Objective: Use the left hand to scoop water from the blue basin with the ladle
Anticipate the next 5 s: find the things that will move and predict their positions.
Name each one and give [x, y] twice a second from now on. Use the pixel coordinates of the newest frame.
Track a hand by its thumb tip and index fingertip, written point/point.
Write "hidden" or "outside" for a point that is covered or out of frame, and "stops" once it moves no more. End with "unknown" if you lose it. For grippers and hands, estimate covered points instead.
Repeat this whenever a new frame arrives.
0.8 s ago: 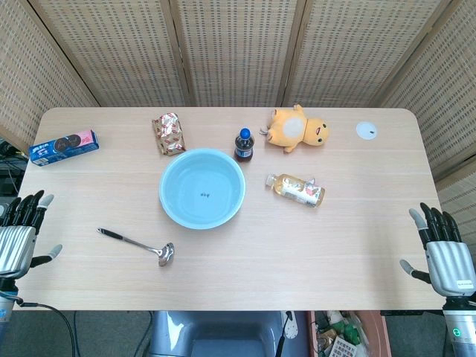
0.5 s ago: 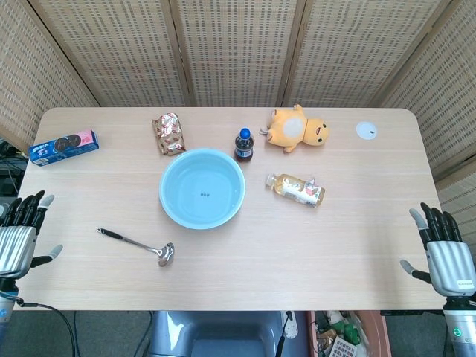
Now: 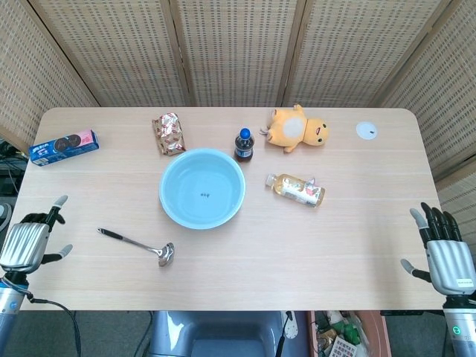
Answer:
steel ladle with black handle: [140, 246] [140, 246] [140, 246] [140, 246] [140, 246] [140, 246] [141, 244] [140, 237] [140, 221] [147, 184] [161, 165]
left robot hand: [71, 246]/[66, 197] [88, 245]/[97, 215] [101, 242]/[109, 222] [113, 240]/[118, 228] [116, 241]/[122, 231] [118, 240]/[123, 232] [118, 238]/[122, 230] [115, 230]/[119, 222] [113, 214]/[115, 206] [118, 177]/[121, 168] [134, 156]/[138, 148]

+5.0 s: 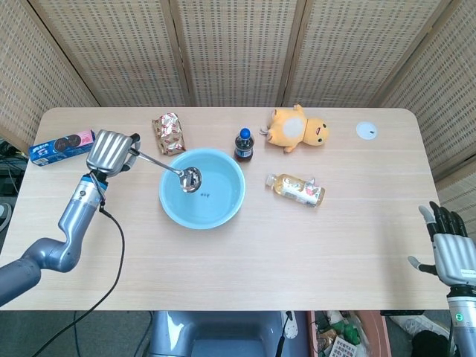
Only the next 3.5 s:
steel ladle with black handle: [161, 165] [183, 166] [201, 168] [207, 173] [208, 173] [205, 170] [199, 170] [195, 172]
left robot hand: [134, 156]/[138, 148] [160, 155]/[164, 148] [181, 155]/[186, 148] [191, 160]/[197, 151] [191, 158]/[197, 150] [186, 155]/[192, 146] [180, 155]/[186, 146] [175, 155]/[182, 147]
right robot hand: [410, 258]/[420, 208] [413, 256]/[425, 206] stops

